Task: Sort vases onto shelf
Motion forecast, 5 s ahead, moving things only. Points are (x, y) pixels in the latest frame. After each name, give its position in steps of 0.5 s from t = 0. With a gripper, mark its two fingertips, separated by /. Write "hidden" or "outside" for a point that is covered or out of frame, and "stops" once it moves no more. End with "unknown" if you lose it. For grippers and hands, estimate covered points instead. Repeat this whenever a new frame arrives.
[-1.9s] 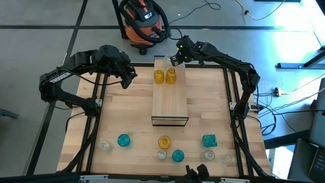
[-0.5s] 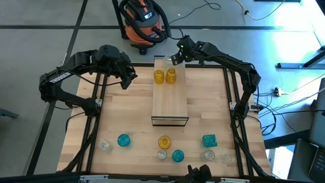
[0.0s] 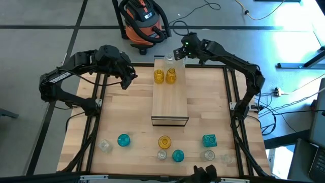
round teal vase: (124, 140) (124, 140) (124, 140) (124, 140) (124, 140) (135, 116) (154, 88) (157, 90) stops
robot's left gripper: (136, 72)/(138, 76) (119, 97)/(120, 101) (118, 130)/(119, 134) (122, 136)/(122, 140) (123, 138)/(123, 139) (133, 108)/(134, 109) (152, 87)/(153, 88) (155, 87)/(156, 88) (157, 84)/(158, 87) (150, 94)/(150, 94) (152, 93)/(152, 93)
robot's right gripper: (180, 51)/(188, 49) (188, 56)/(195, 51) (190, 62)/(196, 57) (194, 64)/(201, 58) (195, 66)/(202, 60) (196, 66)/(202, 60) (196, 67)/(202, 60) (196, 68)/(202, 62) stops

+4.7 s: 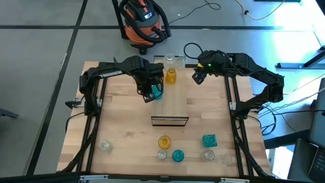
square teal vase: (210, 141) (210, 141) (210, 141) (210, 141) (210, 141) (210, 140) (203, 118) (191, 97) (179, 90) (177, 90) (174, 90)
robot's left gripper: (148, 95)/(148, 95) (150, 90)/(150, 90) (135, 86)/(135, 86) (134, 96)/(134, 96) stops
robot's right gripper: (195, 68)/(201, 62) (195, 69)/(201, 63) (207, 106)/(209, 99) (212, 133)/(213, 125) (213, 138)/(214, 130) (213, 137)/(213, 137) (209, 115)/(209, 115) (191, 92)/(191, 92) (181, 85)/(181, 85) (176, 85)/(176, 85) (175, 84)/(176, 83)

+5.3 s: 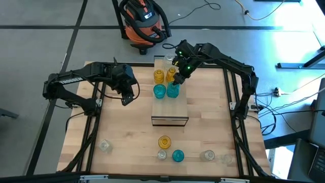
clear ribbed glass vase: (208, 156) (208, 156) (208, 156) (208, 156) (208, 156) (208, 156) (208, 156) hidden (200, 112) (188, 102) (186, 104)
robot's right gripper: (174, 84)/(176, 82) (175, 77)/(177, 75) (194, 102)/(195, 97) (211, 143)/(211, 137) (213, 158)/(213, 150) (210, 159)/(210, 151) (210, 159)/(209, 154) (209, 141)/(209, 138) (201, 108)/(201, 105) (190, 102)/(190, 99) (186, 104)/(186, 101)

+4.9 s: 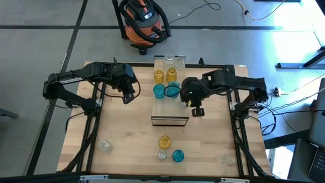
robot's right gripper: (187, 103)/(186, 100) (183, 105)/(183, 102) (182, 108)/(180, 100) (179, 100)/(178, 93) (192, 101)/(193, 94) (190, 103)/(191, 96) (196, 106)/(198, 100) (216, 140)/(217, 134) (229, 159)/(230, 152) (228, 160)/(229, 155) (230, 145)/(230, 145)

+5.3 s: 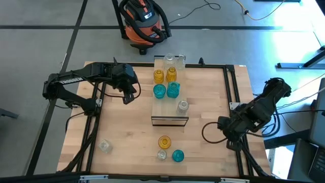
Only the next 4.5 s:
small transparent glass vase: hidden (227, 160) (227, 160) (226, 159) (221, 141) (207, 120) (188, 105) (168, 89) (159, 83) (157, 82)
robot's left gripper: (137, 92)/(137, 92) (137, 92)/(137, 92) (137, 92)/(137, 92) (137, 92)/(137, 92) (138, 91)/(138, 91) (142, 95)/(142, 95) (144, 89)/(144, 89) (153, 80)/(152, 86) (162, 79)/(161, 93) (161, 79)/(161, 87)
robot's right gripper: (227, 138)/(227, 137) (230, 151)/(231, 143) (230, 163)/(232, 156) (227, 164)/(227, 161) (224, 143)/(224, 143) (207, 108)/(207, 108) (180, 92)/(180, 92) (164, 81)/(164, 81) (162, 79)/(162, 79) (160, 78)/(160, 78)

